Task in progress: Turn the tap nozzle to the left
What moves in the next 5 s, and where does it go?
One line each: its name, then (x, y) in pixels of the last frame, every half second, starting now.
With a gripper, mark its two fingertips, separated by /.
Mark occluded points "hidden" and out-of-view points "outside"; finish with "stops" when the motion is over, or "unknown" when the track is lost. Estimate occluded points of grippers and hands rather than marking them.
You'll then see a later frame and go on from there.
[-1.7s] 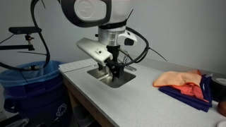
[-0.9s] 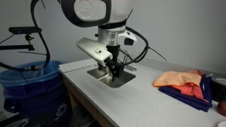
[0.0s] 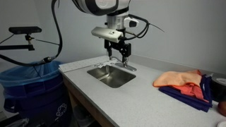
gripper: (123, 62)/(111, 57) (129, 62)/(117, 58) (129, 67)/(117, 64) (125, 68)/(115, 66) (124, 66)/(114, 64) (123, 66)/(113, 65) (119, 65)/(109, 64) (116, 64)/(107, 63) (114, 61)/(105, 60) (111, 58)/(102, 57) (110, 57)/(102, 56)

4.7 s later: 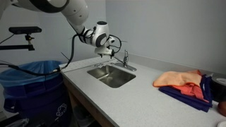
gripper: (111, 58)/(102, 57) (110, 57)/(102, 56) (109, 55)/(101, 55) (109, 55)/(101, 55) (109, 54)/(100, 54) (109, 53)/(101, 54) (110, 45)/(102, 47) (109, 36)/(101, 39) (113, 33)/(105, 36) (114, 33)/(104, 35) (113, 36)/(103, 37)

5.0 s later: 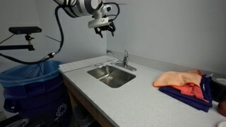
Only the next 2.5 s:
gripper: (113, 36)/(103, 37) (113, 38)/(102, 39) (112, 38)/(101, 39) (110, 38)/(98, 39) stops

